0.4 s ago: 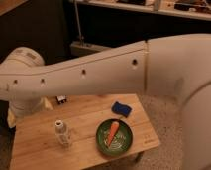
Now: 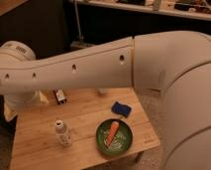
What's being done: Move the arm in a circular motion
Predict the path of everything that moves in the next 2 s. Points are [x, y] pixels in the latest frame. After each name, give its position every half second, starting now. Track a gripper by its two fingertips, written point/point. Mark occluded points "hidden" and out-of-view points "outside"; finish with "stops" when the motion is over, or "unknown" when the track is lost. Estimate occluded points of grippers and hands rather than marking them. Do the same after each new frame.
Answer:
robot's right gripper: [11, 119]/[46, 104] [38, 96]/[67, 86] [69, 83]/[94, 78] [94, 85]/[119, 83] [86, 100]/[114, 96]

